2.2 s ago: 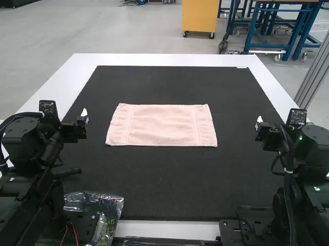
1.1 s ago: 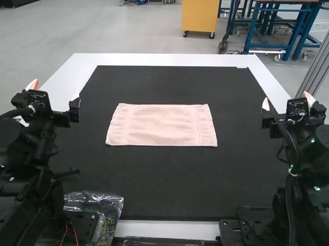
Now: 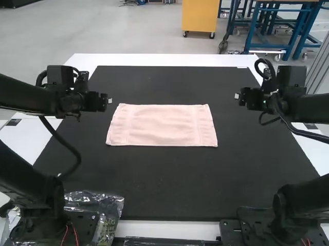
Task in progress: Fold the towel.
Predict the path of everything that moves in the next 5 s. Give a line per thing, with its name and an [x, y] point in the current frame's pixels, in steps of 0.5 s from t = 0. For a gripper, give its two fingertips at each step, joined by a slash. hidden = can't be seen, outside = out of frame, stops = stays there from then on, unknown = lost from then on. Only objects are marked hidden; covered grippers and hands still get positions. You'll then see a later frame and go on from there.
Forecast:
pink towel: [162, 125] [162, 125] [162, 125] [162, 125] [162, 125] [161, 125] [161, 126] [161, 129] [161, 133] stops
robot's left gripper: [89, 100]/[110, 99] [96, 112]/[115, 111] [100, 112]/[118, 113] [103, 112]/[120, 113] [103, 113]/[120, 115] [115, 113]/[115, 113] [112, 105]/[112, 105] [107, 115]/[107, 115] [103, 126]/[105, 127] [84, 121]/[104, 121] [80, 121]/[100, 120]
robot's right gripper: [236, 94]/[258, 93] [213, 108]/[232, 106] [202, 110]/[219, 108] [199, 114]/[215, 112] [201, 114]/[215, 111] [208, 112]/[208, 112] [213, 105]/[213, 105] [215, 117]/[215, 117] [213, 135]/[221, 134] [208, 128]/[225, 127] [205, 133]/[221, 131]

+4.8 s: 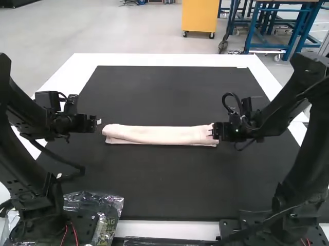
pink towel: [161, 135] [161, 135] [169, 133] [176, 131] [161, 132] [153, 132] [149, 132] stops
robot's left gripper: [79, 121]/[100, 120] [80, 121]/[101, 120] [81, 122]/[101, 120] [81, 121]/[101, 120] [81, 119]/[101, 118] [80, 118]/[101, 117] [81, 120]/[101, 119] [74, 122]/[94, 119] [75, 122]/[95, 119] [75, 120]/[95, 116] [88, 80]/[108, 78]
robot's right gripper: [207, 133]/[223, 131] [200, 134]/[215, 131] [214, 133]/[215, 133] [213, 115]/[213, 115] [166, 119]/[166, 119] [143, 123]/[143, 123] [120, 119]/[130, 117] [133, 101]/[133, 101] [138, 121]/[138, 121] [139, 134]/[139, 134] [154, 57]/[163, 58]

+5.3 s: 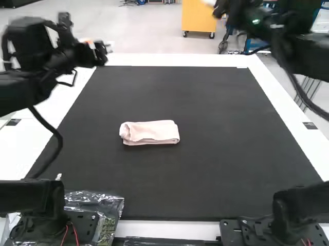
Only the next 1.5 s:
robot's left gripper: [89, 41]/[111, 39] outside outside/[33, 10] [54, 91]/[85, 91]
robot's right gripper: outside outside [323, 16]/outside [261, 94]/[293, 94]

